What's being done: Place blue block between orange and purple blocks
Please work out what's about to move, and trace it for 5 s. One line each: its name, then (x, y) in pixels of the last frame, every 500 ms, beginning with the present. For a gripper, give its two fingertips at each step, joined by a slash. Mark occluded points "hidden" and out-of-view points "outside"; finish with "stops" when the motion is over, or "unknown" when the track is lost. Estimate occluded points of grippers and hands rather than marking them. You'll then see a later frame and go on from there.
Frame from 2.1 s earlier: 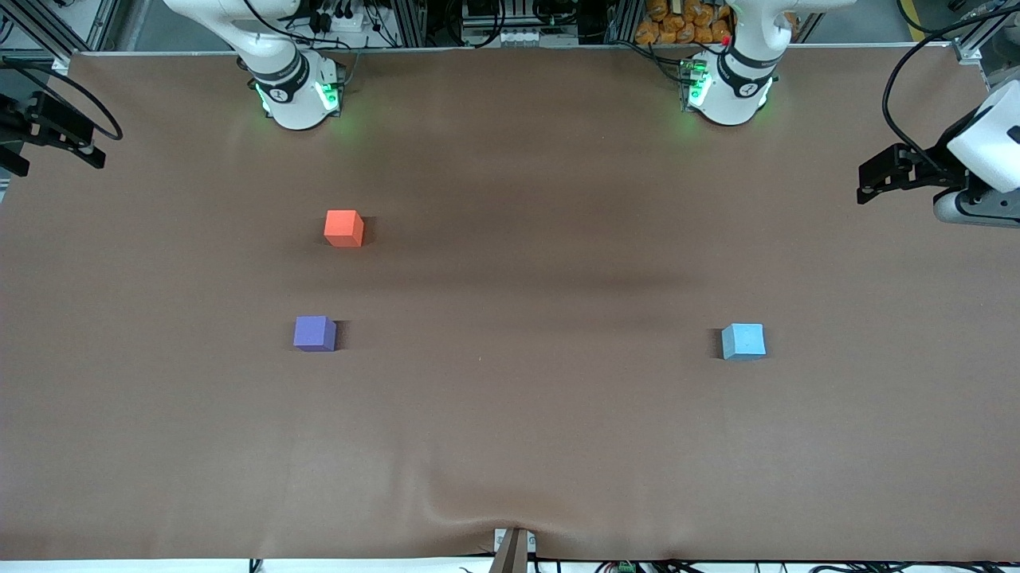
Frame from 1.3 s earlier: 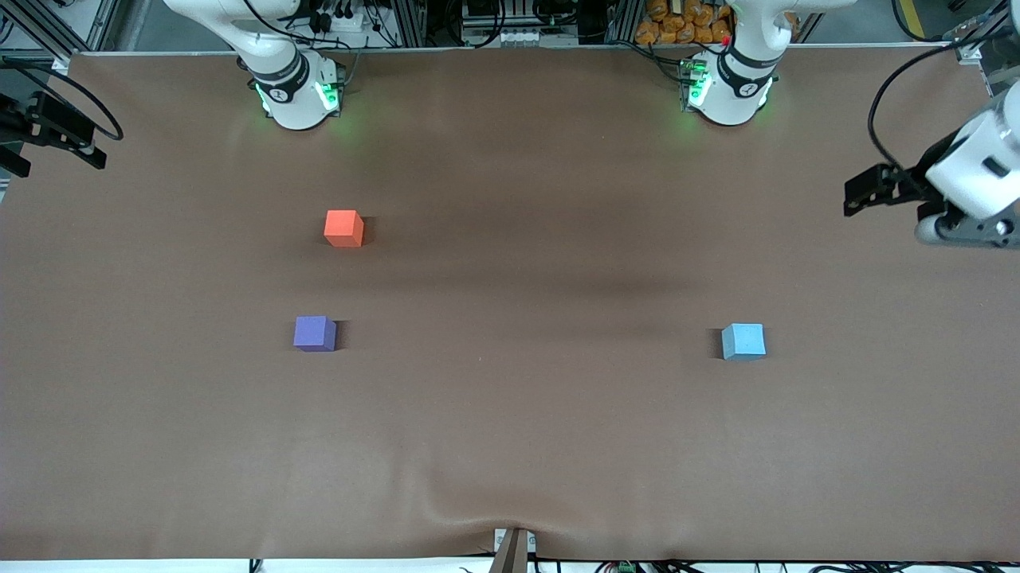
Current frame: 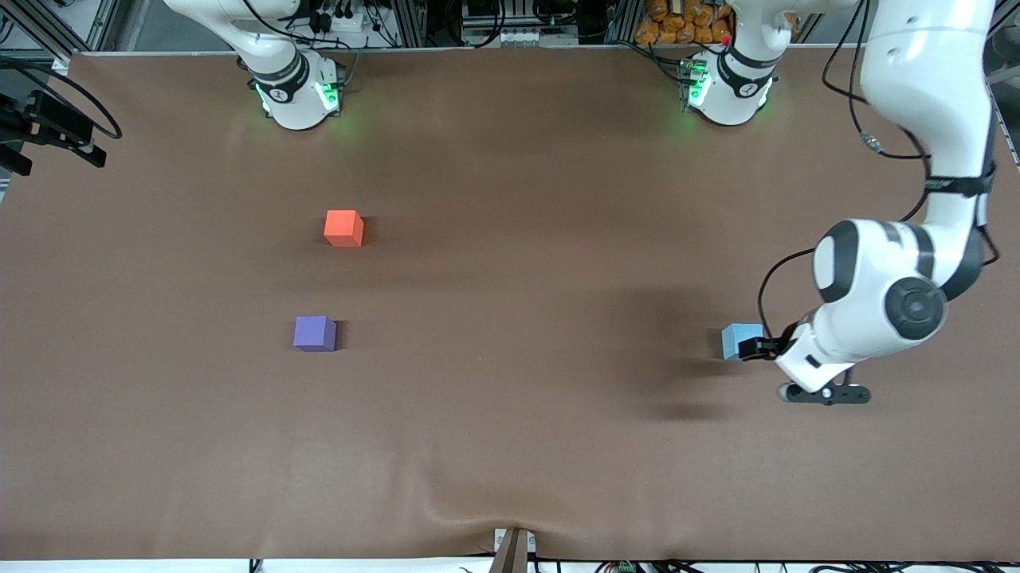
light blue block: (743, 341) (743, 341) (743, 341) (746, 342) (732, 337) (633, 303) (521, 267) (496, 264) stops
robot's left gripper: (745, 356)/(792, 357) (723, 343)/(767, 345) (718, 338)/(761, 341) (727, 343)/(753, 344) (733, 341)/(760, 340) (613, 301)/(639, 298) (498, 263)/(522, 262) (481, 264)/(509, 264) (464, 266)/(509, 266) (563, 296)/(616, 286) (711, 294)/(768, 283)
robot's right gripper: (32, 169)/(102, 161) (31, 168)/(100, 160) (29, 167)/(98, 160) (30, 167)/(98, 160) (30, 167)/(98, 159) (30, 167)/(97, 159) (29, 167)/(97, 159) (33, 170)/(100, 163) (82, 207)/(141, 200) (208, 252)/(262, 236) (350, 260)/(399, 249)

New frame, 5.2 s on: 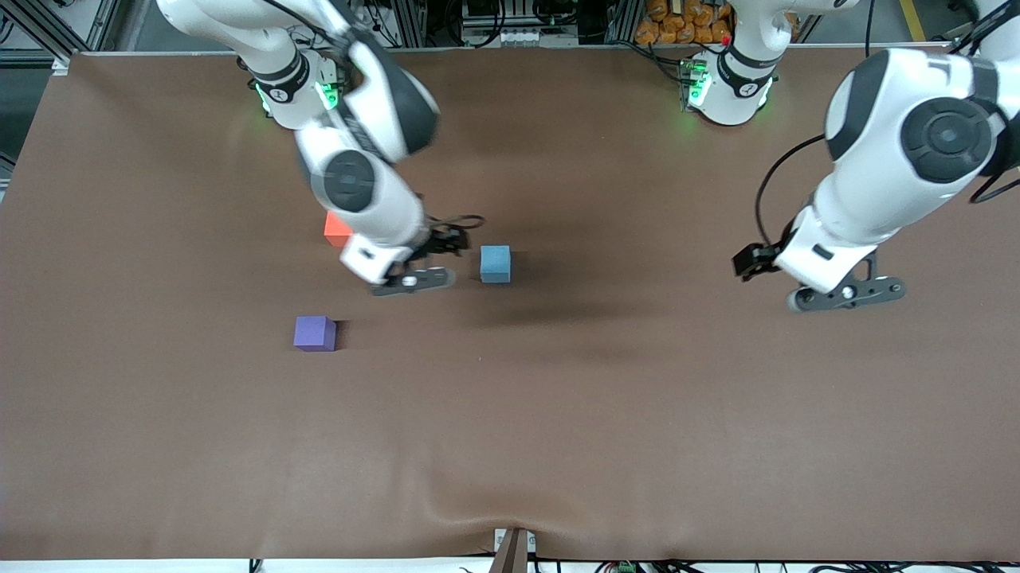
light blue block: (496, 264) (496, 264) (496, 264) (493, 265) (489, 266) (380, 274) (326, 273) stops
robot's left gripper: (746, 275)/(804, 268) (806, 253)/(868, 260) (832, 221)/(901, 232) (854, 215)/(926, 220) (862, 210)/(931, 214) (857, 188)/(926, 197) (857, 186)/(927, 198) (868, 192)/(937, 195) stops
robot's right gripper: (411, 261)/(457, 253) (462, 273)/(503, 267) (473, 262)/(514, 258) (482, 256)/(520, 256) (475, 263)/(499, 264) (346, 265)/(372, 263) (313, 257)/(336, 255) (303, 266)/(325, 264) (309, 270)/(331, 268) (315, 270)/(337, 269) (314, 269)/(340, 268)

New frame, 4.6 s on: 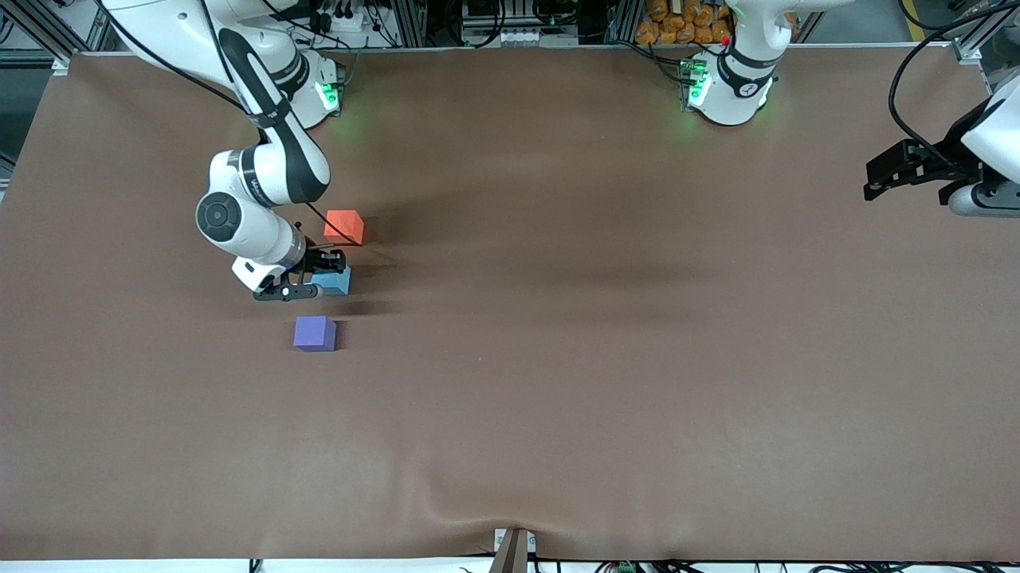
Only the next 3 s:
robot's right gripper: (317, 270)/(338, 269) (310, 269)/(343, 267) (268, 285)/(314, 279) (119, 268)/(181, 255) (33, 209)/(105, 199) (38, 197)/(107, 185) (34, 199)/(106, 184)

